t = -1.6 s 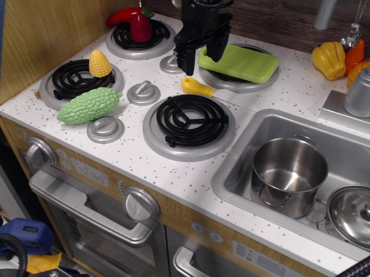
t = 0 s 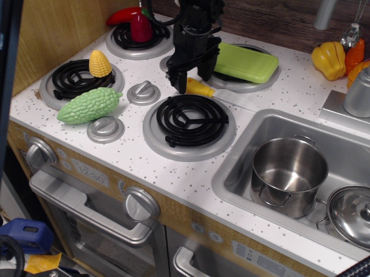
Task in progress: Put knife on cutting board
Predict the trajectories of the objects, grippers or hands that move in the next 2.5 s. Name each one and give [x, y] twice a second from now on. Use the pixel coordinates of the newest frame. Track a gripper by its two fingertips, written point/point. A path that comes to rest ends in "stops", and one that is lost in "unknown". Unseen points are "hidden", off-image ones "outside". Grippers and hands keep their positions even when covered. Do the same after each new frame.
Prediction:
toy knife with yellow handle: [219, 95] [218, 93] [218, 92] [220, 84] [227, 67] [224, 50]
black robot gripper: [182, 93]/[206, 80] [180, 92]/[199, 81] [179, 91]/[192, 82] [181, 85]/[192, 76] [187, 70]/[197, 61] [186, 53]/[196, 44]

